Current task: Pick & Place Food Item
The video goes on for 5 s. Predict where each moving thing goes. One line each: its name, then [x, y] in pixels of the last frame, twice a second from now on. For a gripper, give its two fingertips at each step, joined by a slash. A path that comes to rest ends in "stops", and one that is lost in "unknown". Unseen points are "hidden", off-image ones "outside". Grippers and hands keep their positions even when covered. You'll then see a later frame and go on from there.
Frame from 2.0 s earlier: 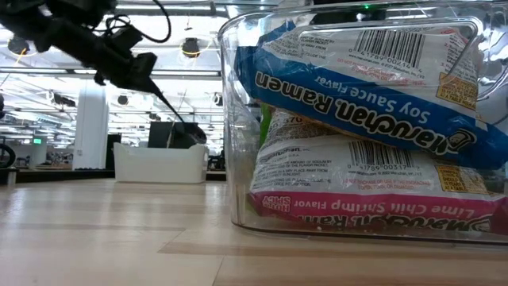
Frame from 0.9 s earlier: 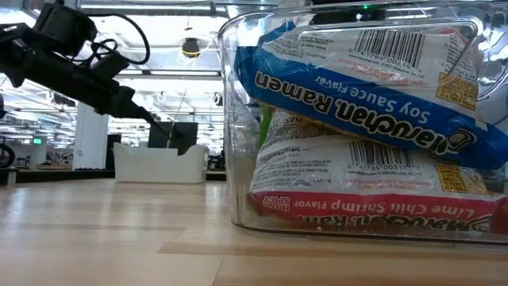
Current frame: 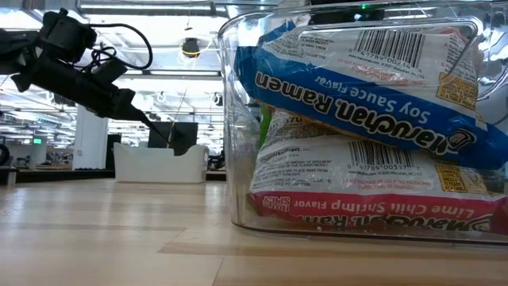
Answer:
black ladle: [167, 137] [167, 140] [167, 140] [167, 145] [167, 151] [164, 153] hidden hidden hidden hidden hidden
robot's left gripper: [145, 118]/[146, 118] [147, 119]/[147, 119] [145, 119]/[145, 119] [145, 128]/[145, 128] [145, 128]/[145, 129] [142, 128]/[144, 129] [142, 124]/[146, 125] [163, 80]/[165, 77] [169, 54]/[169, 54] [169, 33]/[169, 33] outside

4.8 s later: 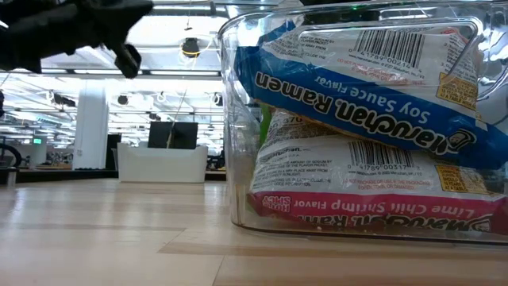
robot's left gripper: [153, 5]/[153, 5] outside outside outside outside [161, 6]/[161, 6] [162, 9]/[162, 9] [162, 9]/[162, 9] [162, 9]/[162, 9] [162, 3]/[162, 3] [162, 3]/[162, 3]
robot's right gripper: [297, 60]/[297, 60] [297, 61]/[297, 61] [297, 61]/[297, 61] [299, 63]/[299, 63] [299, 65]/[300, 65] [298, 65]/[298, 65] [281, 52]/[282, 52] [285, 51]/[286, 52] outside outside outside

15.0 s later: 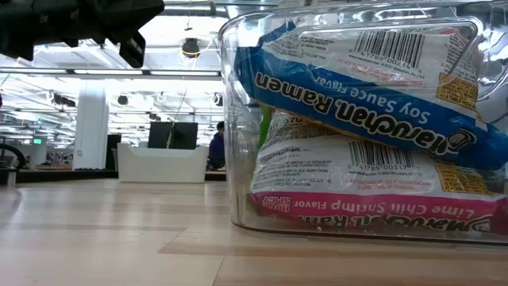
robot's right gripper: outside outside outside outside outside outside [378, 1]/[378, 1] [359, 44]/[359, 44] [357, 70]/[357, 70] [354, 72]/[354, 72] [349, 68]/[356, 79]

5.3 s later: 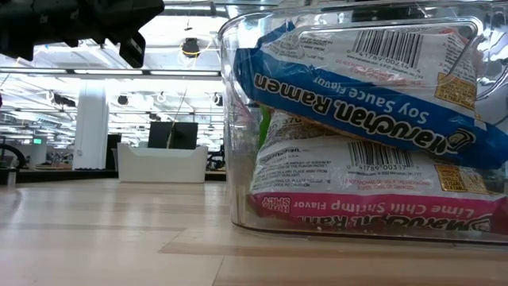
robot's right gripper: [351, 57]/[359, 69] [340, 40]/[346, 51] [314, 54]/[314, 55] [330, 88]/[330, 88] [332, 88]/[332, 88] [339, 53]/[339, 53] [376, 39]/[376, 39] outside outside outside outside

